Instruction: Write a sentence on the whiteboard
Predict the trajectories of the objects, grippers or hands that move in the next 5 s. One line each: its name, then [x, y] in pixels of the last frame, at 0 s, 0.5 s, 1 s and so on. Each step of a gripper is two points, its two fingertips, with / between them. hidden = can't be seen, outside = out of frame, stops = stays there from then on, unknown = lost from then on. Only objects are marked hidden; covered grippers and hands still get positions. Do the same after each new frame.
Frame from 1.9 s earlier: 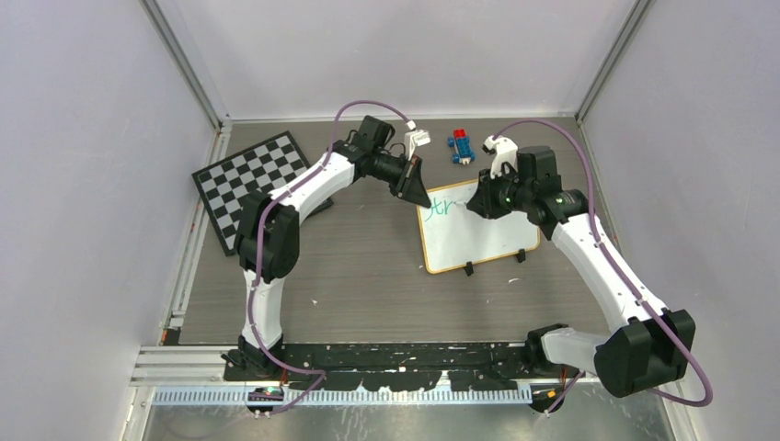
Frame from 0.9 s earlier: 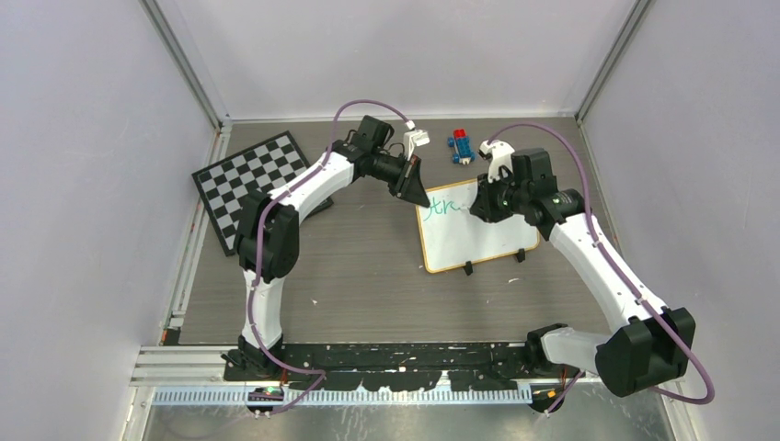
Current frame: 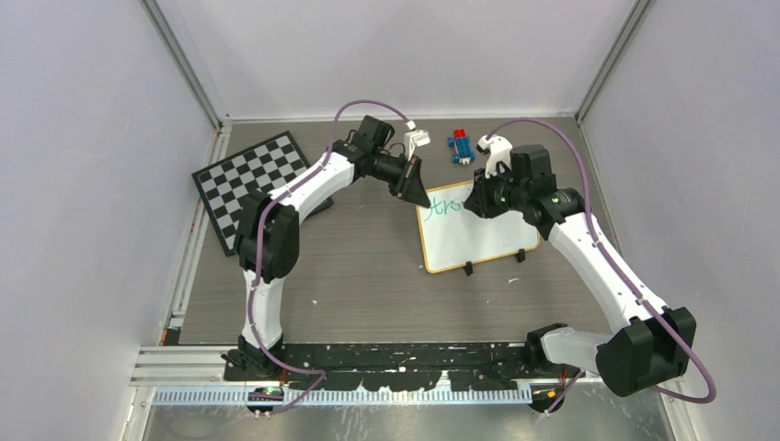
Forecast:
green marker pen: [468, 205] [475, 201] [476, 206] [476, 210] [476, 204] [481, 205] [482, 210] [485, 205] stops
robot's right gripper: [467, 204]/[470, 203] [474, 201]/[477, 200] [475, 205]/[479, 204] [476, 210]/[479, 208] [476, 204]/[480, 203] [481, 205]/[484, 204] [482, 210]/[485, 209] [487, 204]/[490, 203] [483, 202]/[487, 201] [484, 209]/[487, 208] [488, 202]/[492, 201]

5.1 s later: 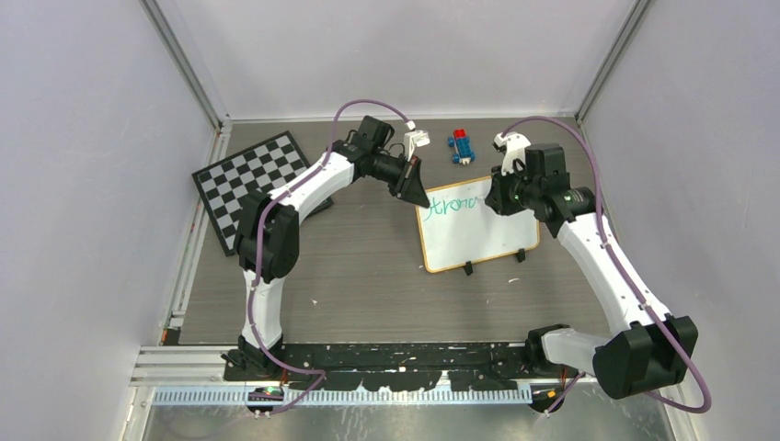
green marker pen: [489, 201] [487, 210] [490, 214] [493, 212] [503, 208] [500, 211] [498, 206] [497, 205] [500, 205] [494, 206] [494, 203]
robot's left gripper: [429, 204]/[430, 205] [429, 204]/[430, 205] [429, 204]/[430, 205] [419, 194]/[425, 199] [409, 190]/[416, 196] [425, 200]/[431, 205] [434, 203]/[435, 203] [428, 199]/[429, 200] [431, 202]/[432, 204] stops
robot's right gripper: [488, 201]/[492, 200] [488, 209]/[492, 208] [479, 216]/[482, 215] [483, 212]/[486, 211] [502, 209]/[505, 208] [500, 210]/[503, 210] [498, 207]/[501, 206] [497, 205]/[501, 205] [499, 205]/[502, 204] [493, 206]/[496, 205] [493, 202]/[497, 201]

